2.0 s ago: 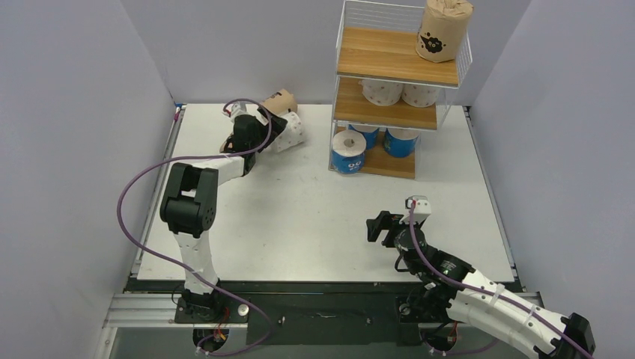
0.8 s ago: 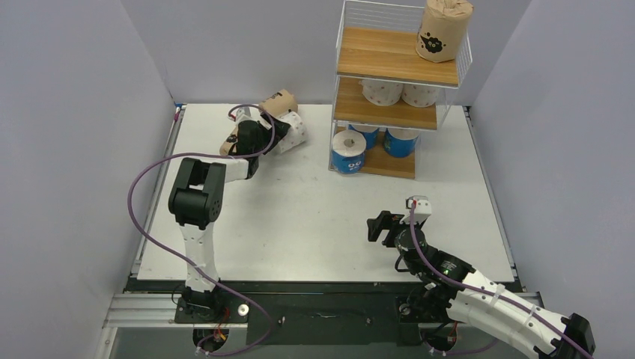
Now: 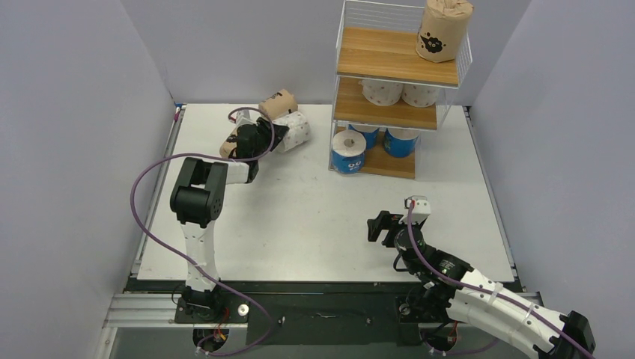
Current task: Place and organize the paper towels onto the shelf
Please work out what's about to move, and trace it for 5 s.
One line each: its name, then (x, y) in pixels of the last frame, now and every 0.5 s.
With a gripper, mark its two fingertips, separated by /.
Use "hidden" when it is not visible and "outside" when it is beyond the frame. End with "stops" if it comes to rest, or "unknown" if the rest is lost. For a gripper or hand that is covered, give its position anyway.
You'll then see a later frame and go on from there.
white dotted paper roll: (292, 131) (286, 137) (299, 140) hidden hidden hidden hidden (324, 219) stops
robot's left gripper: (283, 131)/(287, 127) (278, 137)/(281, 133) (291, 140)/(297, 138) (309, 191)/(317, 194) (325, 215)/(331, 220) (326, 211)/(343, 227) (288, 191)/(318, 200) (249, 209)/(274, 204) (249, 214)/(272, 207) (249, 216)/(273, 210) (252, 217)/(276, 210)
robot's right gripper: (368, 221)/(390, 223) (368, 221)/(390, 222) (368, 217)/(390, 218) (373, 204)/(400, 208) (387, 200)/(415, 211) (390, 202)/(418, 213) (369, 193)/(392, 204) (339, 203)/(363, 211) (330, 208)/(353, 215) (329, 212)/(346, 216) (333, 211)/(340, 213)

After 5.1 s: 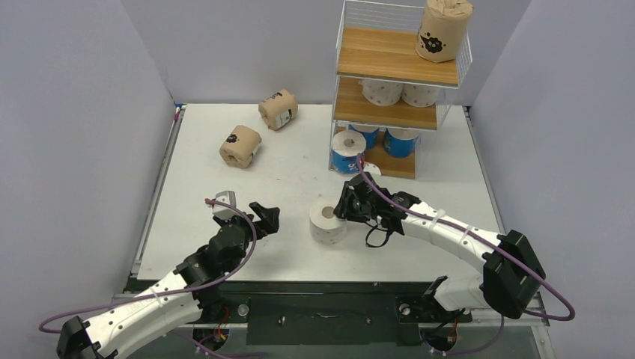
white dotted paper roll: (327, 220) (360, 179) (371, 158) (375, 143) (378, 129) (376, 124) (374, 118) (372, 113) (373, 108) stops
robot's left gripper: (254, 214)/(278, 208) (279, 184)/(303, 180) (316, 155)/(340, 167) (345, 145)/(365, 169) (350, 137)/(370, 161) (352, 130)/(373, 152) (350, 120)/(372, 140) (352, 113)/(374, 133) (351, 107)/(373, 126) (350, 104)/(373, 121) (348, 104)/(372, 119)
robot's right gripper: (335, 212)/(342, 213) (371, 173)/(377, 176) (395, 144)/(400, 148) (395, 136)/(401, 141) (394, 125)/(399, 130) (390, 119)/(395, 124) (389, 113)/(394, 118) (387, 109)/(391, 114) (387, 102)/(392, 107) (386, 100)/(390, 105) (381, 94)/(391, 106)

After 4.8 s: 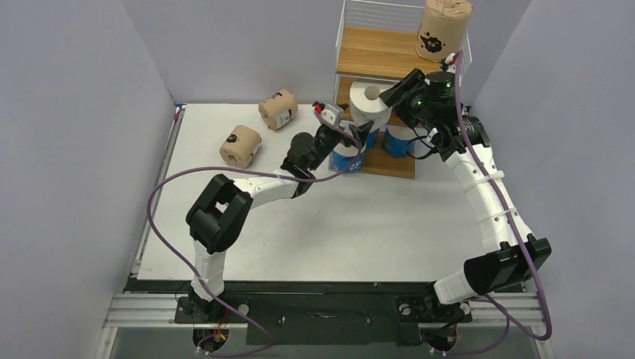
white dotted paper roll: (370, 105) (371, 105) (372, 104) (370, 103) (366, 102) (361, 100) (357, 97) stops
robot's left gripper: (348, 104)/(372, 119) (348, 104)/(372, 119) (346, 98)/(370, 114) (342, 99)/(368, 115) (333, 107)/(358, 123) (321, 112)/(348, 127) (314, 114)/(341, 128) (312, 113)/(340, 127) (308, 115)/(336, 128) stops
robot's right gripper: (381, 95)/(391, 106) (385, 93)/(397, 107) (400, 116)/(404, 121) (394, 114)/(398, 118) (384, 117)/(387, 121) (374, 116)/(377, 119) (363, 113)/(367, 116) (376, 112)/(378, 114) (378, 103)/(378, 103) (375, 96)/(375, 96) (371, 97)/(371, 97)

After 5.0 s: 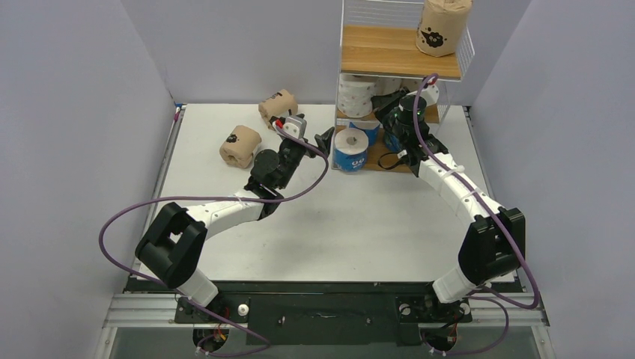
robot's left gripper: (305, 114)/(333, 126) (301, 112)/(329, 123) (271, 112)/(301, 116) (220, 130)/(242, 113) (230, 170)/(239, 148) (235, 170)/(241, 149) (231, 161)/(236, 141) (235, 157)/(238, 140) (237, 154)/(240, 141) (239, 149)/(240, 143) (236, 151)/(237, 146)
robot's right gripper: (371, 97)/(371, 97) (388, 103)/(388, 103) (406, 145)/(415, 150) (388, 201)/(402, 205) (378, 210)/(394, 215) stops

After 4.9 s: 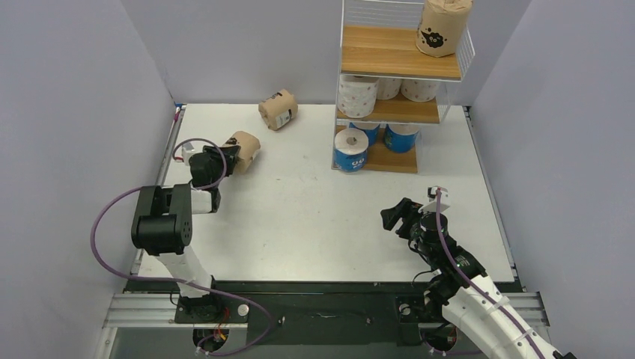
brown wrapped paper roll: (240, 152) (271, 157) (335, 253) (353, 285) (353, 286) (353, 286) (353, 286) (353, 286) (353, 286) (353, 285) (361, 236)
robot's left gripper: (237, 152)/(238, 147) (271, 150)/(276, 148) (330, 220)/(337, 226) (336, 212)/(348, 223) (295, 203)/(318, 212) (293, 210)/(316, 218) (292, 213)/(315, 221) stops
robot's right gripper: (381, 212)/(398, 217) (386, 201)/(404, 206) (412, 198)/(432, 209) (405, 203)/(426, 214) (365, 240)/(387, 237) (354, 284)/(378, 271) (356, 286)/(379, 274) (356, 294)/(378, 279) (357, 293)/(378, 281) (357, 286)/(370, 280) (367, 241)/(376, 240)

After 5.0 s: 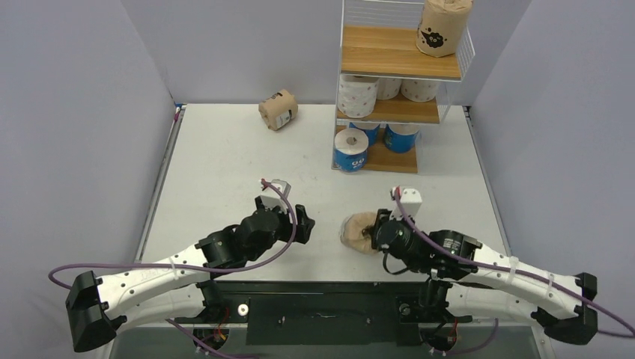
brown wrapped paper roll: (362, 232) (378, 213) (380, 212) (379, 214) (379, 214) (379, 214) (382, 207) (398, 162) (405, 114) (403, 84) (406, 69)
robot's left gripper: (290, 214)/(314, 221) (290, 207)/(314, 211) (297, 209)/(320, 214) (298, 210)/(321, 214) (300, 212)/(323, 216) (301, 213)/(324, 217) (302, 211)/(326, 216) (303, 181)/(327, 184) (314, 116)/(343, 129) (350, 95)/(378, 125) (380, 70)/(406, 103)
robot's right gripper: (370, 232)/(379, 232) (383, 211)/(391, 212) (380, 207)/(397, 210) (384, 191)/(407, 201) (389, 204)/(404, 213) (387, 210)/(399, 217) (389, 212)/(395, 215) (407, 166)/(413, 169) (424, 112)/(430, 116) (416, 80)/(421, 86) (423, 69)/(428, 74)

